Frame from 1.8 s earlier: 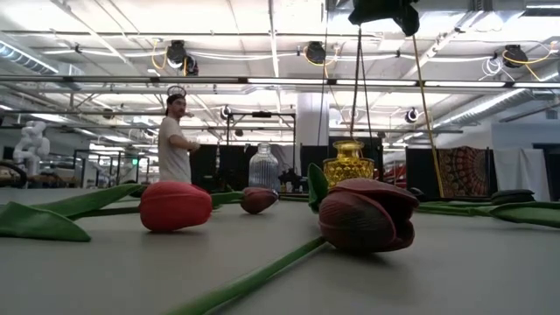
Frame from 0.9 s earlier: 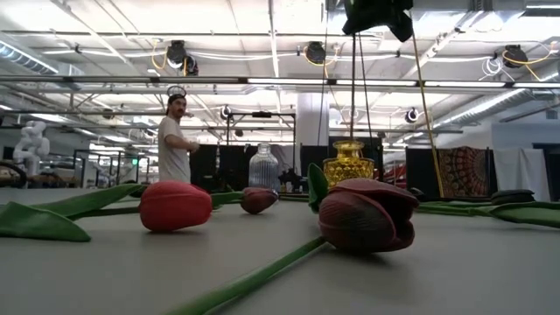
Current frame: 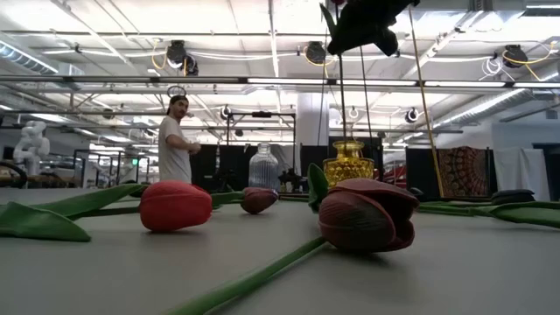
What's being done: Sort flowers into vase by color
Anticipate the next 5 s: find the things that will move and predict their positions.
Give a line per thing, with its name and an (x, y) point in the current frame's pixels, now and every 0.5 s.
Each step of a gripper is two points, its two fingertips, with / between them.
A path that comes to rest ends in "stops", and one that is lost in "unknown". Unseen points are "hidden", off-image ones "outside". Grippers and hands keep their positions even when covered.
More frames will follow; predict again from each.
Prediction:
red tulip with green stem: (339, 66) (339, 66) (330, 79) (324, 85) stops
robot's left gripper: outside outside outside outside outside (130, 0)/outside (111, 26)/(118, 20) (108, 59)/(116, 53) (123, 64)/(130, 57) stops
robot's right gripper: (327, 54)/(327, 54) (326, 53)/(328, 55) (332, 59)/(337, 65) (331, 56)/(339, 67) (349, 44)/(355, 56) outside/(400, 11) (442, 5)/(445, 19) (453, 49)/(458, 62) (453, 91)/(462, 104) (457, 110)/(469, 123) (470, 138)/(484, 150)

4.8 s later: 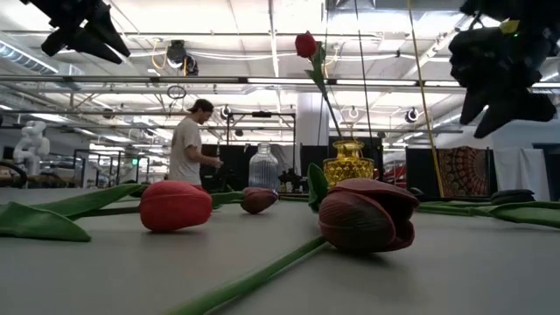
black tulip with green stem: (468, 200) (468, 200) (468, 200) (468, 200) (468, 200) (468, 200) (468, 200) (469, 200) (474, 198) (479, 187) (486, 169)
robot's right gripper: (464, 128)/(477, 140) (474, 152)/(488, 162) (464, 178)/(476, 184) (442, 191)/(453, 195) (439, 200)/(447, 203) (438, 213)/(446, 214) (439, 213)/(444, 214) (443, 214)/(443, 214) (447, 211)/(447, 211) (456, 191)/(456, 191) (476, 172)/(476, 172)

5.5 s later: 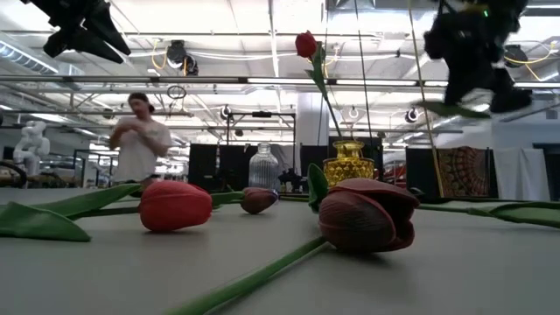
black tulip with green stem: (473, 106) (437, 38) hidden hidden hidden hidden hidden hidden hidden hidden hidden
robot's left gripper: (124, 63)/(131, 55) (124, 63)/(131, 55) (124, 63)/(131, 55) (124, 63)/(131, 55) (143, 40)/(148, 29) outside outside outside outside outside outside
robot's right gripper: (444, 107)/(444, 107) (410, 40)/(410, 40) outside outside outside outside outside outside outside outside outside

